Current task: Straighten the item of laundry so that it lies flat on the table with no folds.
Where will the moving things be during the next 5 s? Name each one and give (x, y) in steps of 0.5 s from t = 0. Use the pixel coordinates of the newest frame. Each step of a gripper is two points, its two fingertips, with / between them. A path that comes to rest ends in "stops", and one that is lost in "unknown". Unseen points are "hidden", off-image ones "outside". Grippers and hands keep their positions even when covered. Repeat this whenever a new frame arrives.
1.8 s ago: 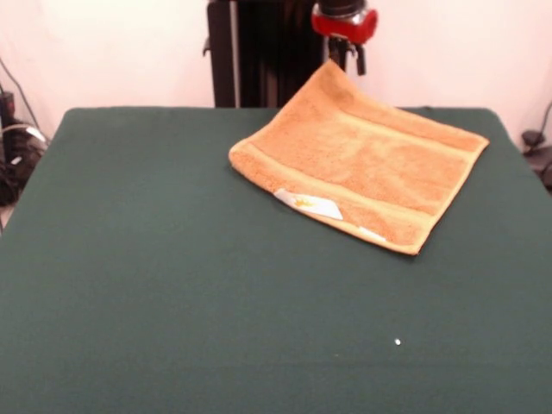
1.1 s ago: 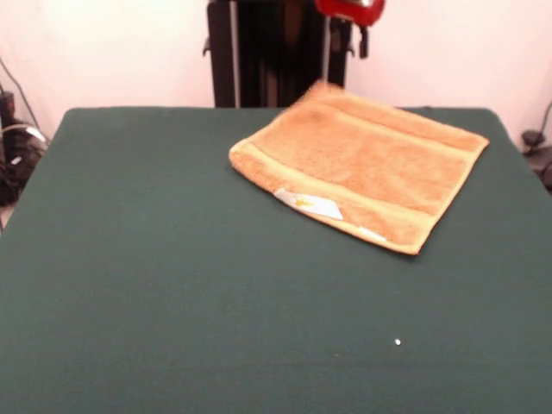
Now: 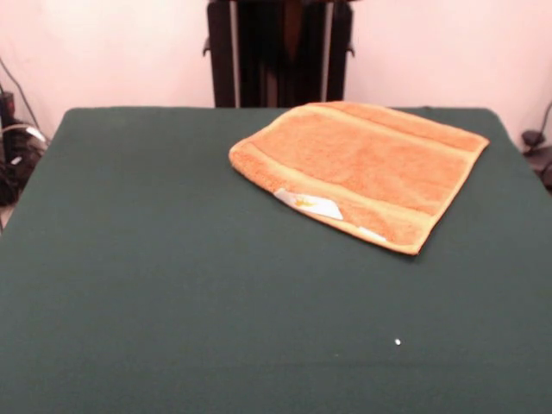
gripper: (329, 20)/(305, 12) (299, 69)/(275, 59) (286, 97)/(262, 86) (282, 114)/(257, 103) (277, 142)/(251, 132) (269, 170)/(242, 161) (268, 187)/(242, 178) (278, 194)/(252, 187) (288, 188)/(263, 182) (293, 186)/(268, 180) (308, 175)/(283, 169)

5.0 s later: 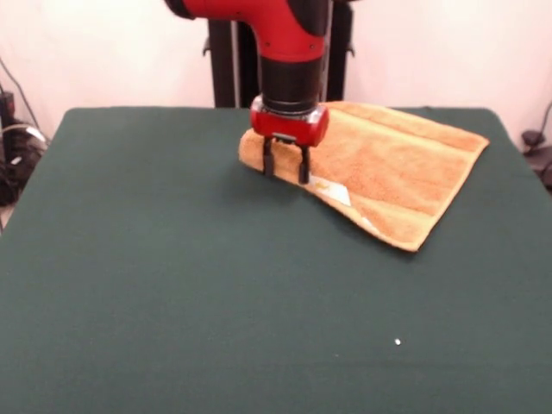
orange towel: (368, 163) (381, 161) stops
gripper: (308, 174)/(283, 168) (335, 155)/(309, 150) (317, 152)/(291, 145) (255, 137)/(229, 127) (223, 128)/(194, 116) (239, 129)/(209, 118) (275, 141)/(244, 133) (348, 143)/(316, 139) (387, 142)/(358, 141) (381, 160)/(354, 159) (378, 162)/(351, 161)

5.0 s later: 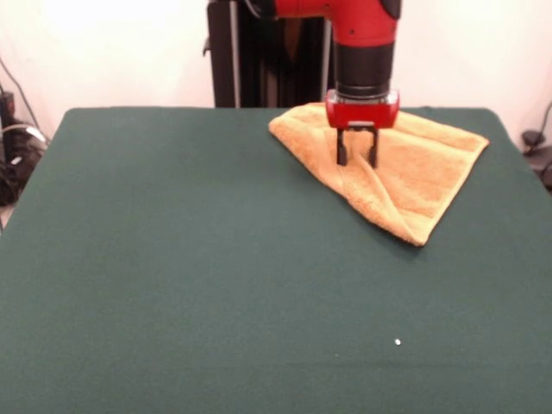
orange towel: (381, 161) (379, 161) (377, 161) (365, 142) (359, 141) (348, 142) (345, 148) (328, 163) (324, 166) stops
gripper: (361, 162)/(349, 161) (353, 161)/(353, 161) (344, 149)/(344, 149) (298, 93)/(298, 93) (276, 68)/(276, 68) (270, 76)/(270, 76) (280, 89)/(260, 84) (284, 98)/(255, 92) (281, 102)/(251, 97) (291, 112)/(261, 108) (308, 131)/(308, 131)

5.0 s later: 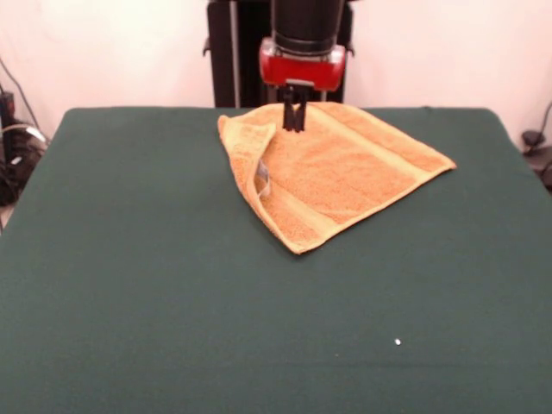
orange towel: (324, 166) (324, 166) (324, 166) (324, 166) (318, 165) (309, 165) stops
gripper: (301, 127)/(300, 127) (317, 141)/(317, 141) (311, 151)/(311, 151) (278, 159)/(278, 159) (253, 165)/(253, 165) (245, 170)/(245, 170) (207, 148)/(207, 148) (193, 133)/(193, 133) (208, 115)/(208, 115) (235, 92)/(235, 92) (238, 65)/(238, 65)

